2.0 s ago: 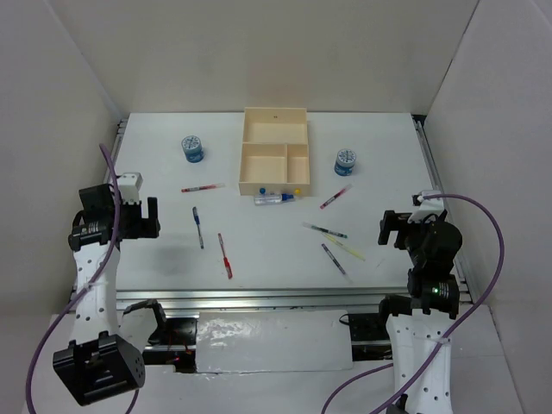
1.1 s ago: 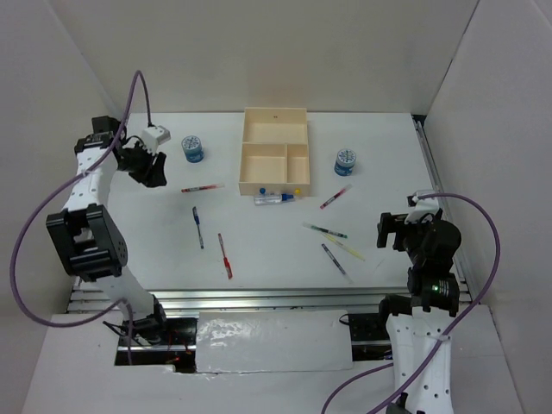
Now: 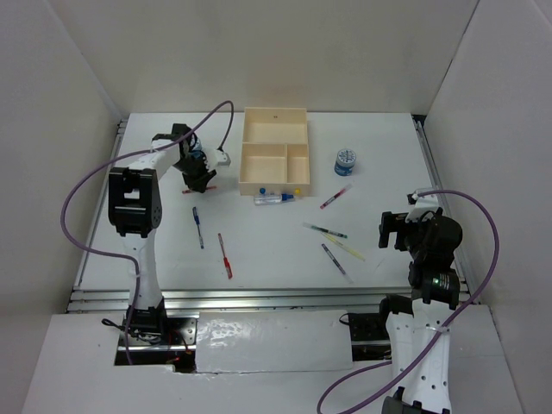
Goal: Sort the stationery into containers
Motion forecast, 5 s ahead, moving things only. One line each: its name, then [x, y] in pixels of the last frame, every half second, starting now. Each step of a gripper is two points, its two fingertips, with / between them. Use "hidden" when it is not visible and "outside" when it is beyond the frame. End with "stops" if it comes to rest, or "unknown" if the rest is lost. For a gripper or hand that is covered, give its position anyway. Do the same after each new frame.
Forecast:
orange-red pen with clear cap: [203, 188] [200, 155] hidden hidden hidden hidden [270, 124] stops
blue pen: [198, 228] [198, 228] [198, 228] [198, 228] [198, 228] [198, 228] [198, 228] [198, 228] [198, 228] [198, 227] [194, 208]
robot's left gripper: [202, 187]/[204, 192] [202, 184]/[202, 186] [221, 115]/[222, 118] [256, 122]/[257, 125] [265, 123]/[266, 125] [265, 118]/[271, 134] [175, 144]/[205, 152] [183, 214]/[195, 214] [187, 228]/[199, 227] [192, 232]/[202, 231] [195, 207]/[195, 207]
robot's right gripper: [381, 225]/[413, 223] [381, 225]/[413, 223] [381, 225]/[413, 222] [381, 225]/[413, 223] [381, 225]/[413, 223] [382, 225]/[414, 222] [382, 224]/[414, 222] [382, 224]/[414, 222] [382, 225]/[414, 222] [382, 224]/[414, 222] [381, 209]/[412, 206]

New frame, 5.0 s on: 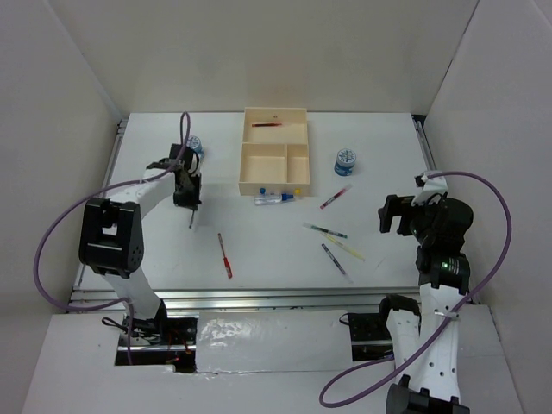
blue pen: [194, 208] hidden hidden [279, 131] stops
robot's left gripper: [195, 207]/[195, 207] [243, 91]/[243, 91] [274, 134]/[274, 134] [270, 116]/[274, 136] [122, 80]/[153, 88] [128, 182]/[155, 177] [128, 196]/[153, 188] [128, 204]/[153, 195] [129, 208]/[153, 199] stops
robot's right gripper: [380, 209]/[412, 206] [374, 212]/[404, 209] [374, 214]/[404, 211] [369, 208]/[396, 207] [293, 218]/[312, 208] [240, 262]/[256, 248] [224, 259]/[238, 249] [226, 263]/[235, 258] [224, 264]/[235, 258] [216, 257]/[225, 252] [221, 261]/[223, 259]

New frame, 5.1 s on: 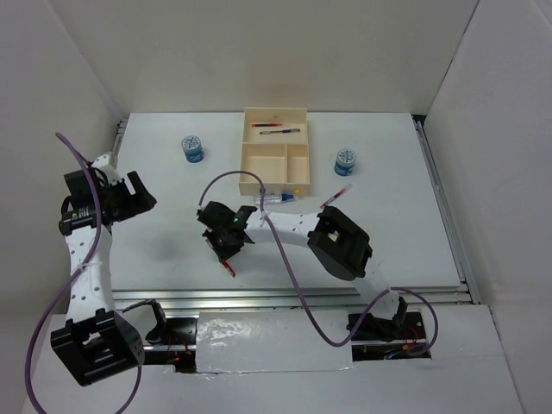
red pen: [221, 257] [243, 198] hidden hidden [283, 133] stops
robot's left gripper: [130, 208]/[154, 199] [139, 198]/[163, 194] [144, 194]/[167, 190] [146, 195]/[168, 191] [143, 193]/[168, 191] [149, 193]/[175, 197] [157, 196]/[182, 203] [161, 199]/[185, 206] stops
robot's right gripper: [223, 259]/[223, 259] [250, 203]/[250, 203] [289, 137]/[289, 137] [279, 118]/[279, 118] [288, 133]/[294, 117] [324, 199]/[332, 188] [335, 208]/[342, 197] [347, 187]/[349, 170] [339, 196]/[337, 182] [334, 198]/[332, 189] [329, 208]/[328, 206]

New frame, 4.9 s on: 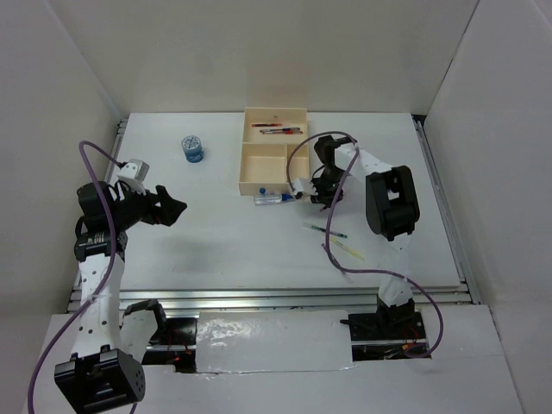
pink pen: [336, 201] [336, 197] [333, 172] hidden hidden hidden [282, 130] stops
robot's left gripper: [161, 197]/[185, 203] [161, 197]/[185, 204] [160, 196]/[185, 203] [160, 192]/[184, 199] [162, 197]/[186, 202] [172, 179]/[191, 190] [251, 176]/[259, 190] [243, 183]/[255, 197] [232, 187]/[245, 200] [230, 189]/[243, 202] [226, 188]/[240, 201]
robot's right gripper: [330, 207]/[328, 204] [329, 216]/[328, 215] [321, 171]/[321, 169] [277, 119]/[277, 118] [265, 129]/[265, 127] [274, 140]/[281, 126] [342, 182]/[349, 175] [330, 226]/[332, 225] [330, 232]/[331, 230] [330, 232]/[331, 229] [324, 226]/[324, 226]

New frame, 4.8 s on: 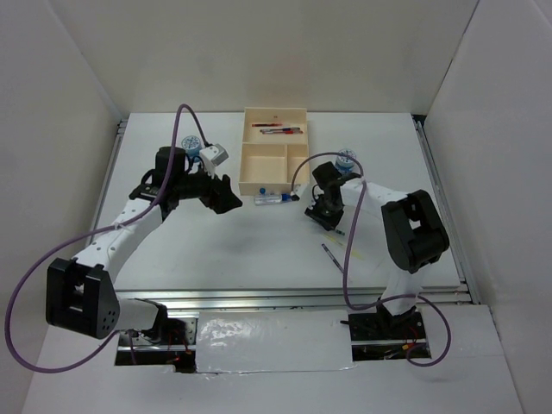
dark green pen: [325, 226] [321, 220] [289, 145] [284, 125] [281, 113] [278, 130] [276, 137] stops
robot's left gripper: [228, 189]/[242, 202] [220, 185]/[234, 199] [211, 187]/[227, 201] [203, 193]/[219, 205] [196, 201]/[212, 210] [189, 204]/[205, 211] [186, 205]/[203, 213] [185, 209]/[203, 222] [185, 211]/[202, 225] stops
robot's right gripper: [326, 229]/[328, 225] [319, 220]/[319, 220] [286, 144]/[286, 144] [274, 113]/[274, 113] [282, 113]/[282, 113] [276, 117]/[278, 123] [274, 116]/[278, 123] [320, 140]/[328, 137] [346, 248]/[353, 241] [342, 251]/[348, 244] [344, 247]/[345, 247]

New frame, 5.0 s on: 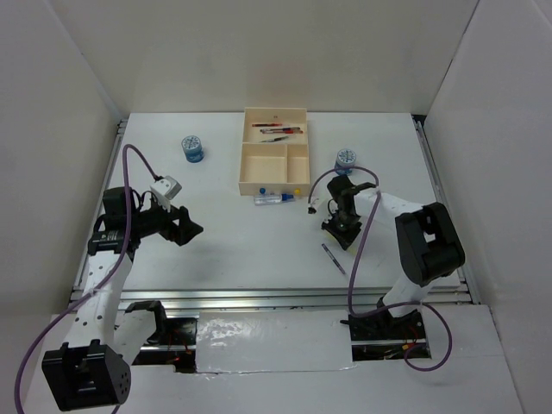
yellow pen: [343, 246] hidden hidden hidden [284, 140] stops
robot's left gripper: [185, 214]/[202, 227] [186, 210]/[204, 223] [189, 209]/[205, 220] [188, 207]/[205, 218] [238, 190]/[245, 208] [320, 240]/[313, 255] [332, 257]/[325, 266] [344, 254]/[338, 263] [339, 263]/[334, 269] [324, 268]/[321, 270] [288, 210]/[288, 213]
robot's right gripper: [344, 247]/[345, 247] [327, 176]/[327, 175] [287, 123]/[287, 122] [283, 133]/[283, 125] [336, 116]/[344, 107] [384, 201]/[395, 198] [388, 201]/[398, 201] [387, 201]/[397, 201] [388, 201]/[398, 201] [389, 200]/[398, 200] [388, 197]/[397, 196]

